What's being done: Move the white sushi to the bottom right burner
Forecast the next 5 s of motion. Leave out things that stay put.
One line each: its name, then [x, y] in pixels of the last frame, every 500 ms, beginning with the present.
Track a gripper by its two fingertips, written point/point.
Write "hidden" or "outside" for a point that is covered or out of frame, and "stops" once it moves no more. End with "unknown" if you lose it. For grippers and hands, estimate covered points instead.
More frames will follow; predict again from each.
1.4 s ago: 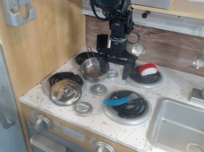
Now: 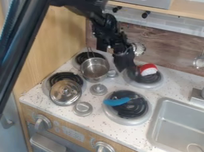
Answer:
red and white sushi: [148, 69] [148, 69] [148, 69] [148, 69] [147, 69] [141, 71] [133, 74] [123, 84] [118, 88] [117, 91] [118, 92]
black robot gripper: [120, 71]/[135, 79] [127, 69]/[139, 75] [135, 66]/[143, 71] [136, 67]/[146, 72] [137, 69]/[148, 73] [134, 72]/[145, 76] [127, 76]/[139, 80] [116, 85]/[129, 90] [112, 88]/[124, 95] [110, 92]/[125, 97] [108, 92]/[126, 99]

